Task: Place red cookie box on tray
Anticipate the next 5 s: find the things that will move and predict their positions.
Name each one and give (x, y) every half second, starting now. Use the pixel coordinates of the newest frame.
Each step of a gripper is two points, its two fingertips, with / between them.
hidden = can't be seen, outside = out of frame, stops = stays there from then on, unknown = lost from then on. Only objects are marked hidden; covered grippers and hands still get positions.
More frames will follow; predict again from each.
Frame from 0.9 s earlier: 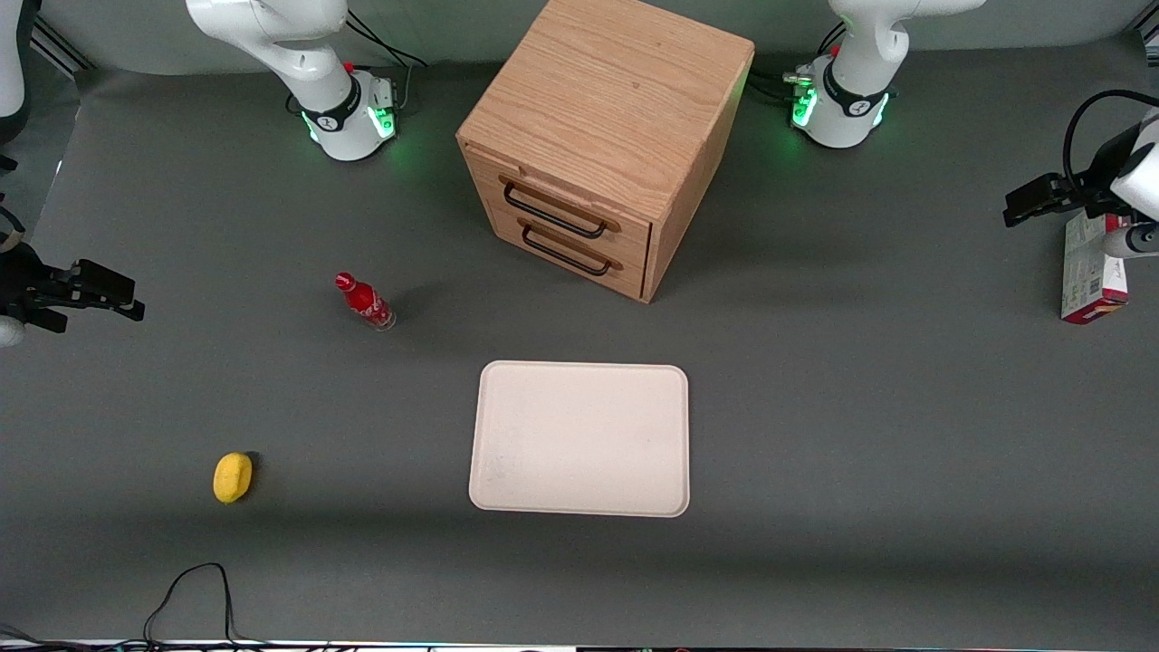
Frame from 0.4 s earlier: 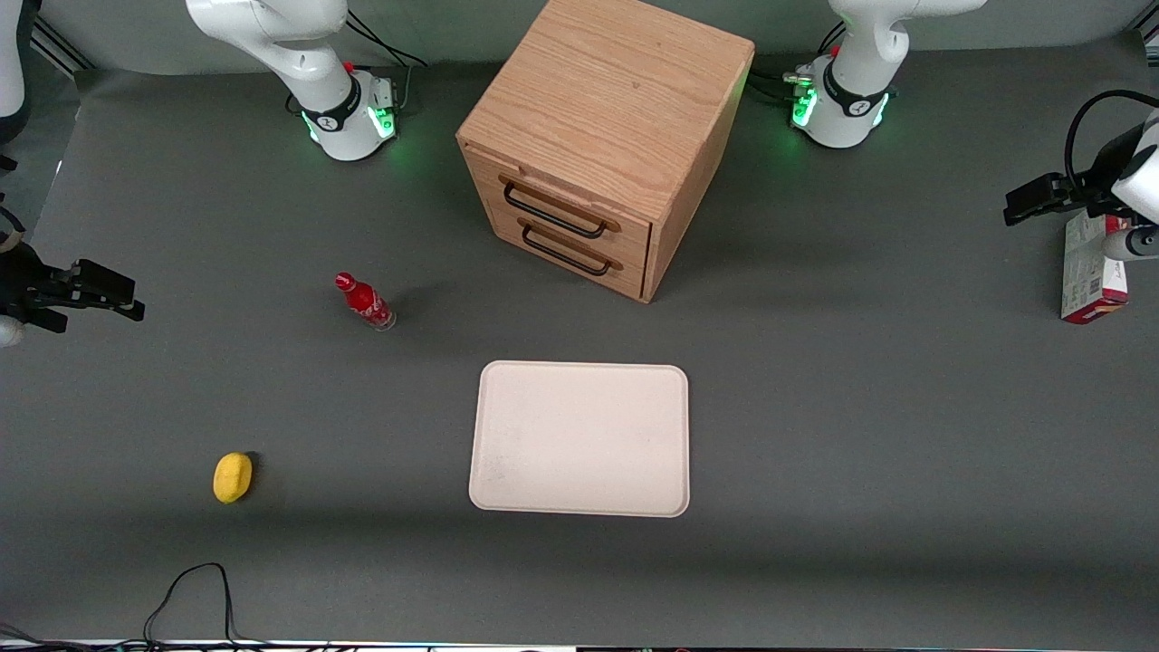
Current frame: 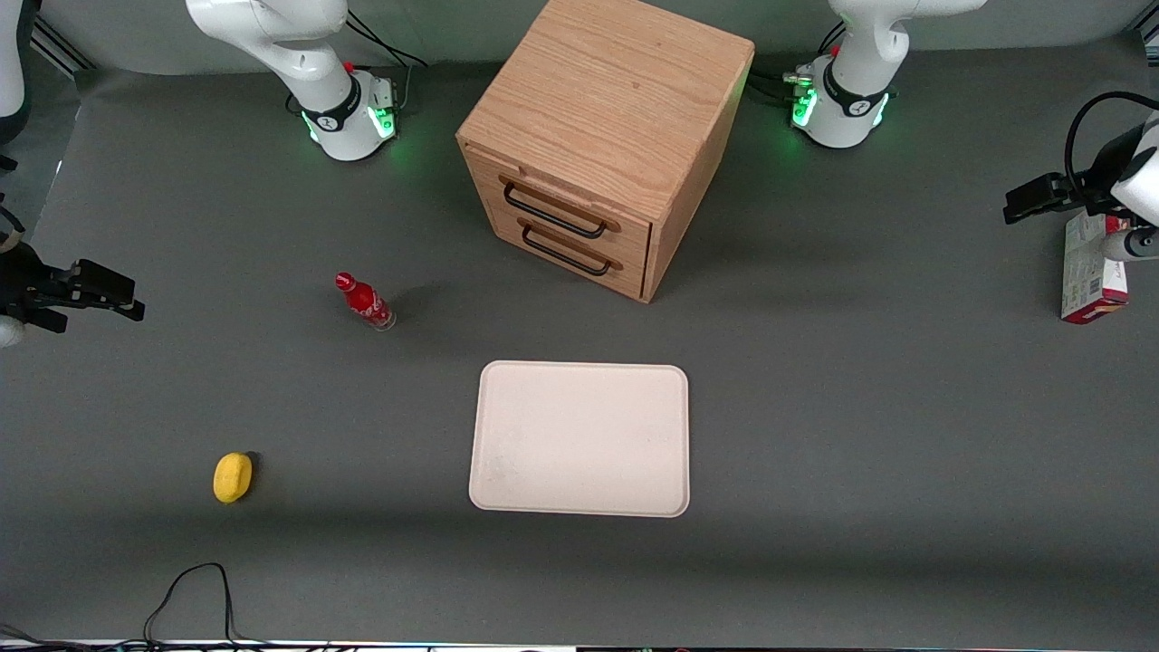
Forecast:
red and white cookie box: (1094, 261) (1094, 261) (1094, 261) (1094, 261) (1094, 261) (1094, 261) (1096, 261) (1103, 262) (1124, 267) (1122, 285) (960, 325)
gripper: (1009, 216)/(1084, 208) (1084, 203)/outside outside outside (1157, 212)/outside (1095, 243)/(1147, 252) (1088, 249)/(1134, 258) (1101, 256)/(1107, 257) (1147, 257)/(1149, 258) outside (1030, 307)/(1033, 307)

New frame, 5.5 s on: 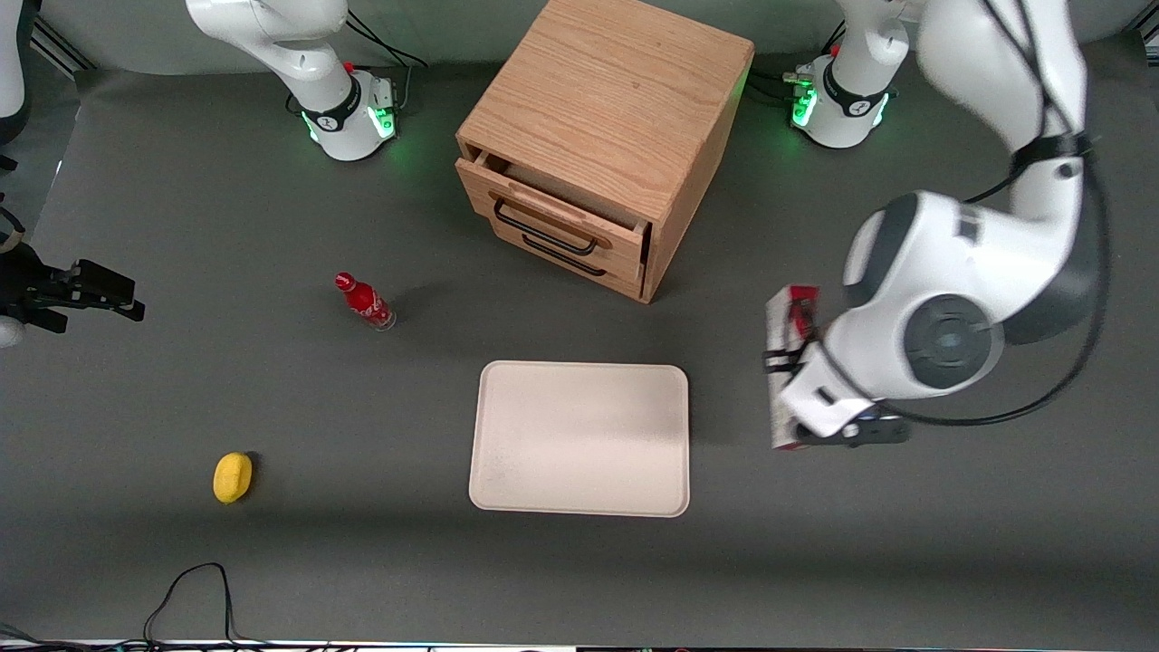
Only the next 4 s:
red and white cookie box: (791, 368) (701, 411) (679, 427) (673, 429) stops
gripper: (795, 362)/(798, 362) (690, 409)/(692, 408) (674, 422)/(677, 422) (668, 425)/(670, 425) (654, 427)/(686, 424) (673, 424)/(729, 418) (835, 374)/(900, 369) (991, 263)/(1060, 255) (1012, 214)/(1087, 206)

